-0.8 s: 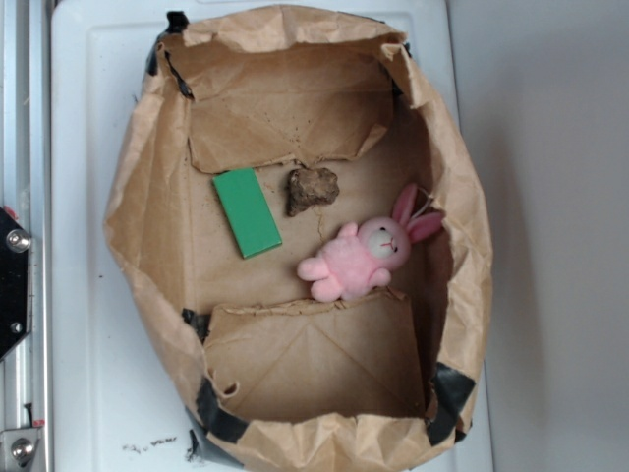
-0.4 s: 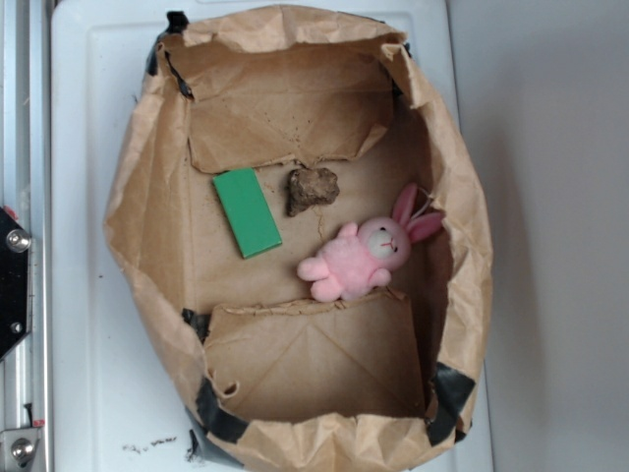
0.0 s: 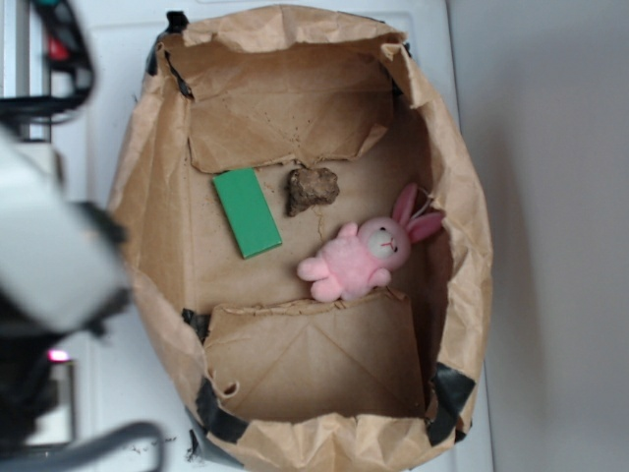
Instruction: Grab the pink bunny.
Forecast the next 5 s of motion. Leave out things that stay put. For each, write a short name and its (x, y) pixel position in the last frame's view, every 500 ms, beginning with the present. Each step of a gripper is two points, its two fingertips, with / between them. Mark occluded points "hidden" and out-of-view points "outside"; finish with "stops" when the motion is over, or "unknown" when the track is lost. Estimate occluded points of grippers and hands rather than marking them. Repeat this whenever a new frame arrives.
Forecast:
black robot gripper: outside (260, 320)/(214, 185) (307, 308)/(258, 183) (349, 308)/(296, 189) (380, 317)/(329, 202) (382, 317)/(332, 203) (388, 320)/(341, 209) (392, 322)/(347, 214) (394, 323)/(351, 218) (382, 299)/(363, 251) (360, 301)/(352, 274)

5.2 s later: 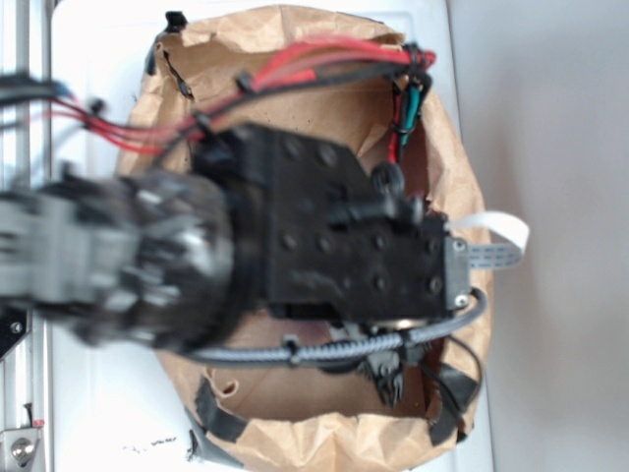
pink plush bunny: hidden (364, 252) (364, 252) (364, 252) (364, 252) (364, 252) (364, 252) (363, 252) (362, 252) (333, 280) (320, 280)
black robot gripper: (344, 310)/(336, 283) (311, 294)/(303, 265) (322, 303)/(299, 232) (348, 330)/(313, 205) (356, 335)/(327, 209) (361, 339)/(335, 215) (364, 336)/(338, 216) (363, 327)/(340, 222) (358, 293)/(343, 240) (319, 321)/(307, 268) (299, 328)/(286, 270)

